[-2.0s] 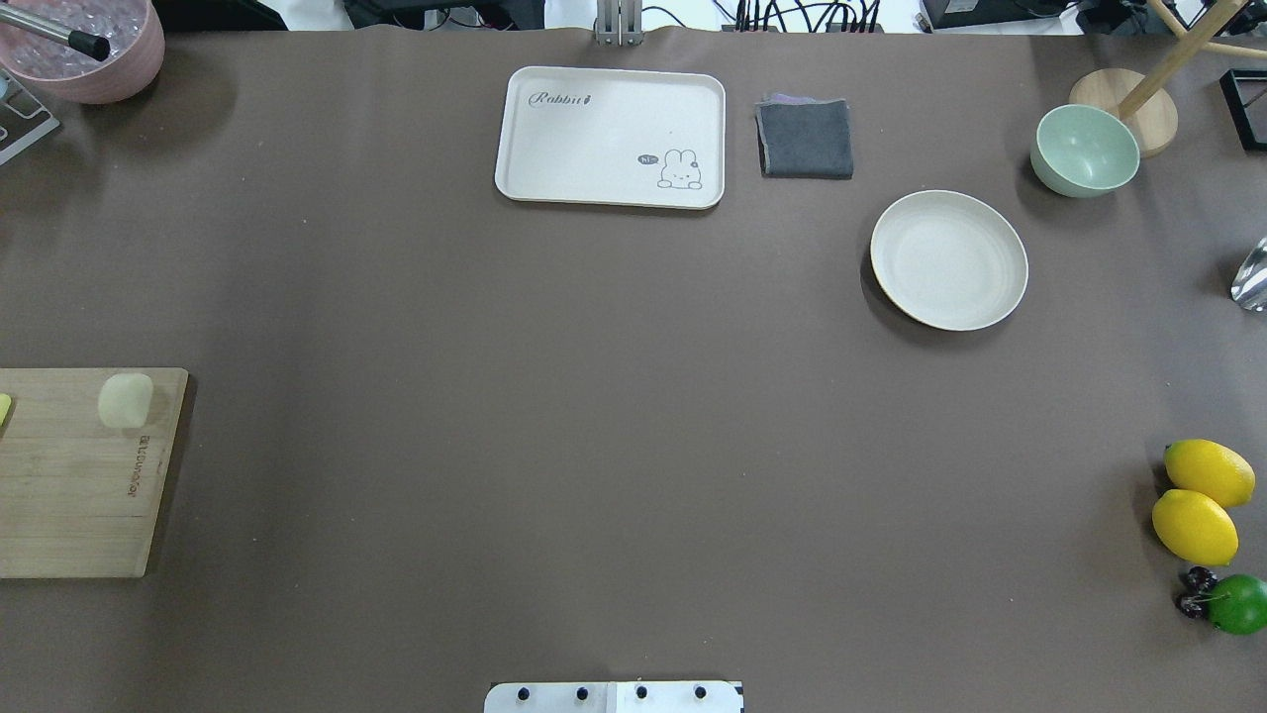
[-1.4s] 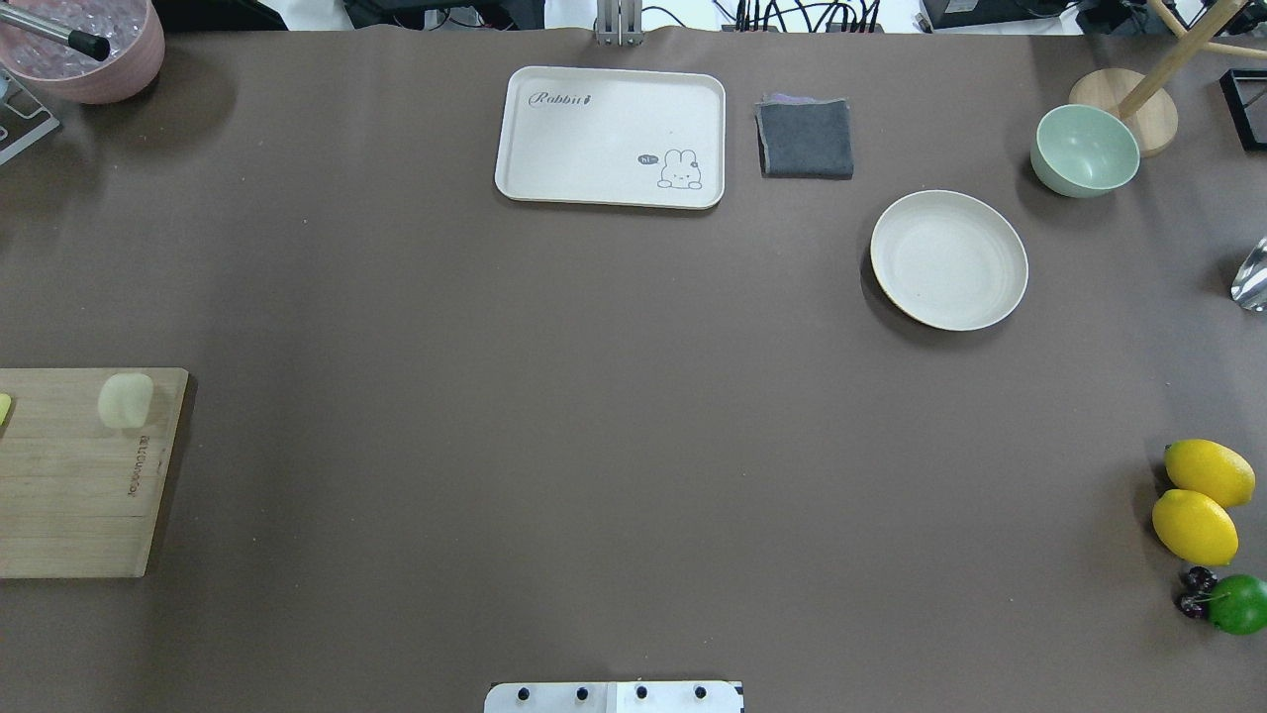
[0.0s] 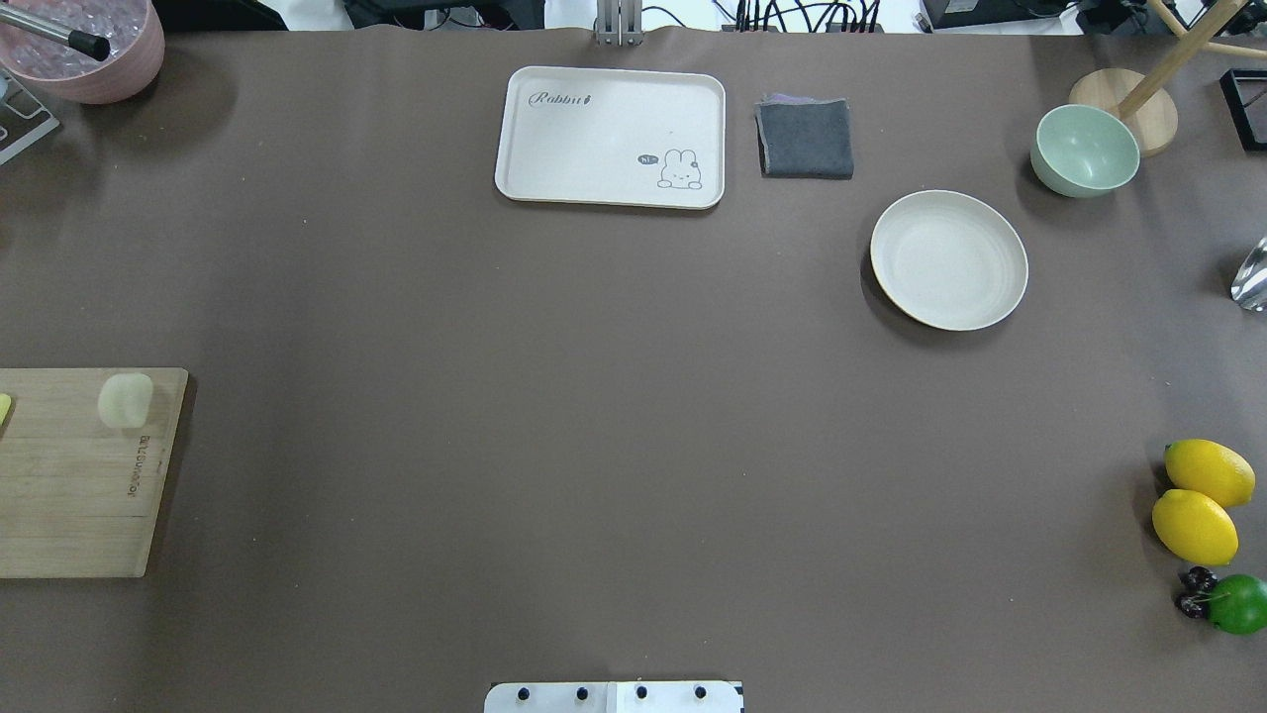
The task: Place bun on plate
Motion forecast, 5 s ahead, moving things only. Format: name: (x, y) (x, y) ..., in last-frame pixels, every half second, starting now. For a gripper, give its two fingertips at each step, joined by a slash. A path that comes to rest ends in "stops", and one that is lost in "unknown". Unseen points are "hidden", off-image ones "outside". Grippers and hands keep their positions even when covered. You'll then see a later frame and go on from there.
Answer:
robot's right gripper: outside outside outside outside outside outside (1107, 224)/(1176, 224) (1004, 231)/(1071, 232) (983, 268)/(1047, 267) (980, 275)/(1034, 274) (1000, 265)/(1005, 265)

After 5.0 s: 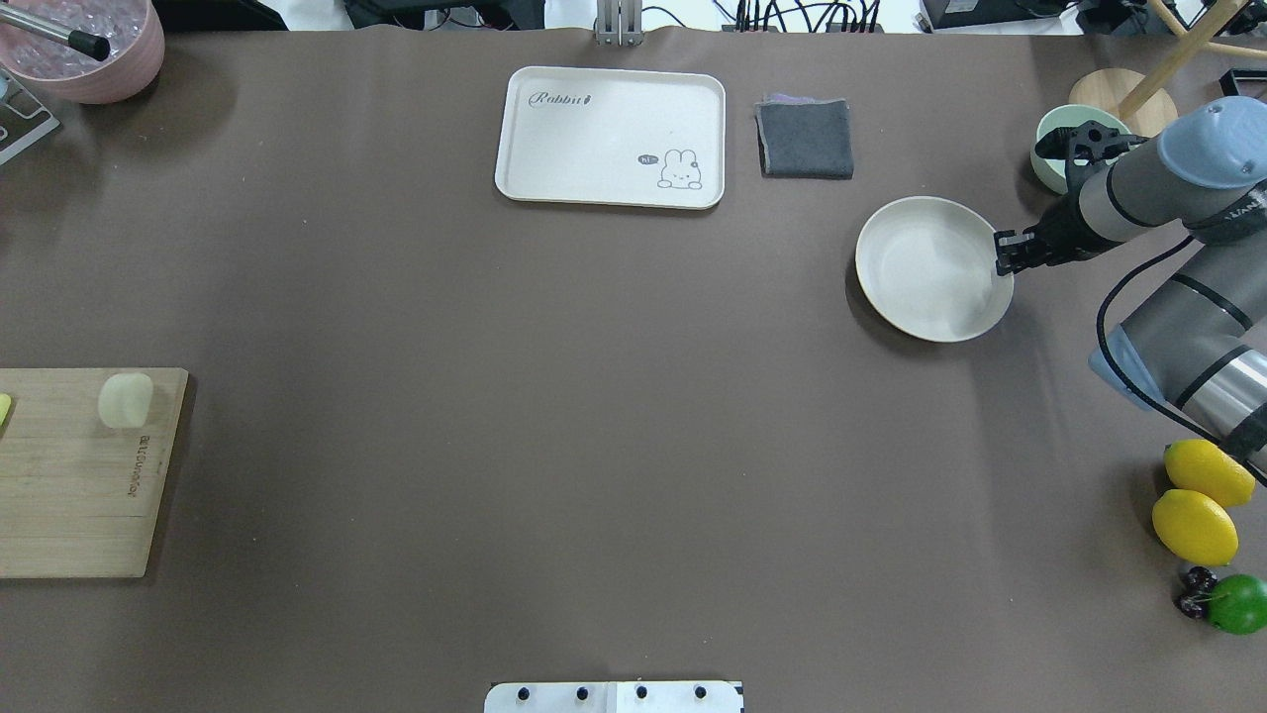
round white plate: (934, 267) (914, 226) (825, 235) (772, 262) (723, 289) (675, 316) (657, 345) (638, 374) (622, 400) stops
robot's left gripper: outside outside outside/(9, 262) (8, 342)/(82, 341) (61, 374)/(132, 376) (81, 369)/(152, 372) (80, 370)/(151, 373) (77, 372)/(148, 375) (77, 372)/(148, 375) (83, 385)/(154, 389) (92, 397)/(159, 402)
robot's right gripper: (1000, 263)/(1005, 263) (989, 225)/(992, 226) (904, 237)/(907, 238) (839, 274)/(842, 275) (791, 294)/(794, 295) (742, 338)/(745, 339) (723, 368)/(726, 369) (703, 391)/(706, 392) (692, 378)/(719, 382) (703, 320)/(768, 335) (722, 289)/(787, 307)

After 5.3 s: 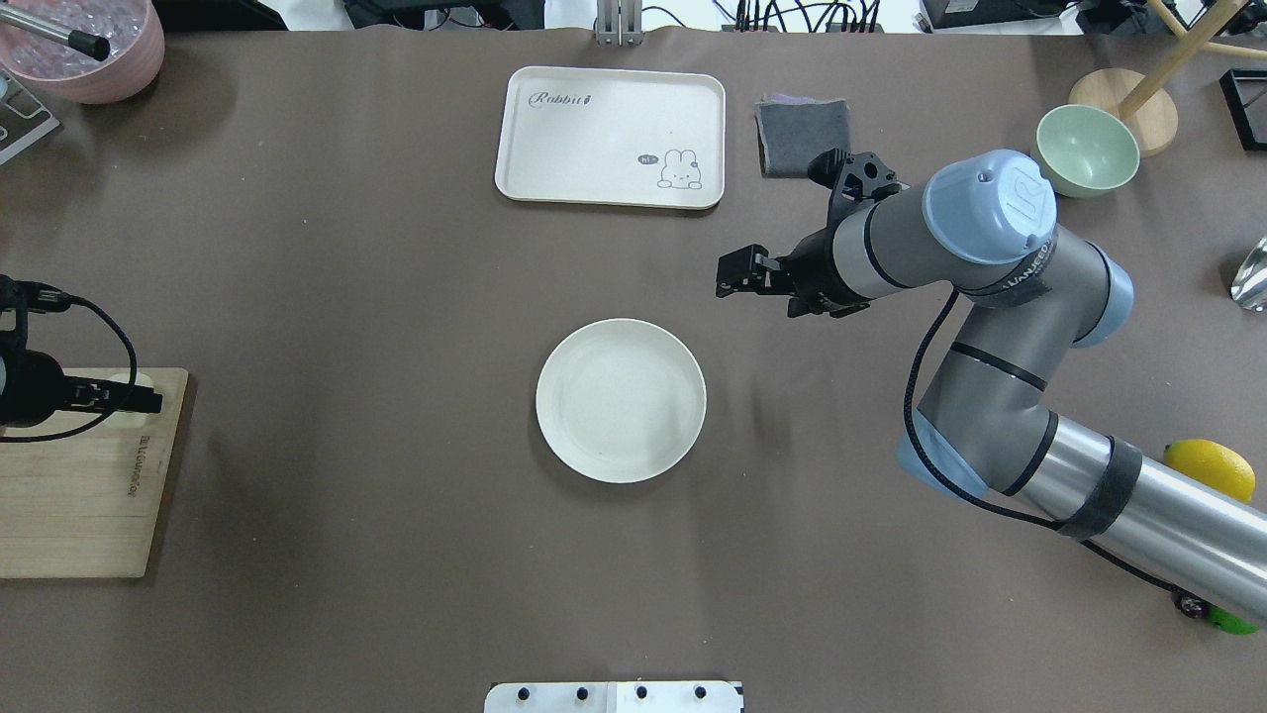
pale steamed bun: (127, 400) (122, 394) (150, 364) (278, 310) (436, 328) (567, 370) (599, 400) (610, 410) hidden hidden (612, 412)
robot's left gripper: (95, 401)/(152, 405) (108, 402)/(127, 404) (135, 370)/(152, 372) (272, 282)/(290, 283) (447, 284)/(469, 282) (545, 373)/(569, 371) (585, 405)/(607, 403) (598, 417)/(620, 416) (590, 416)/(638, 414) (556, 376)/(633, 376) (366, 205)/(447, 218)
robot's right gripper: (724, 287)/(788, 306) (728, 281)/(793, 300) (746, 259)/(810, 281) (800, 227)/(866, 250) (946, 216)/(1016, 231) (1113, 235)/(1183, 243) (1171, 248)/(1243, 254) outside outside outside outside

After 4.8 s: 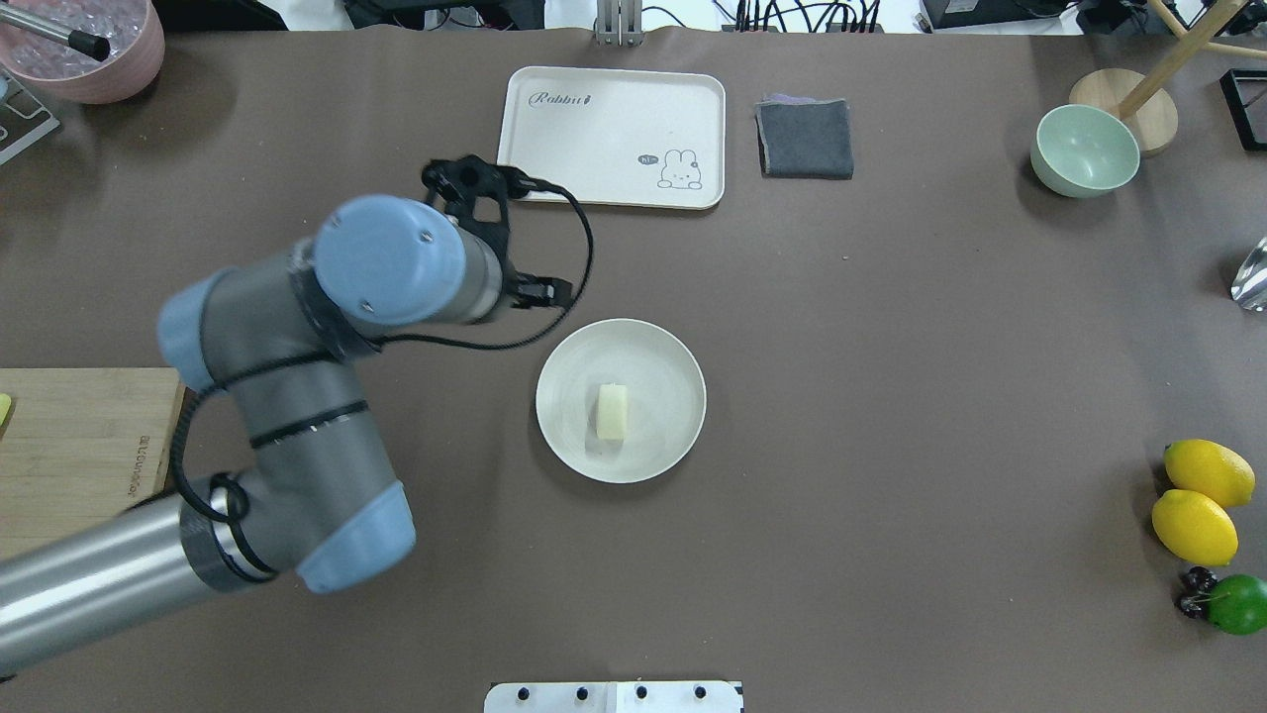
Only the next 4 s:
robot's left gripper: (472, 293)/(551, 300) (261, 132)/(341, 155) (95, 92)/(180, 114) outside outside outside outside stops

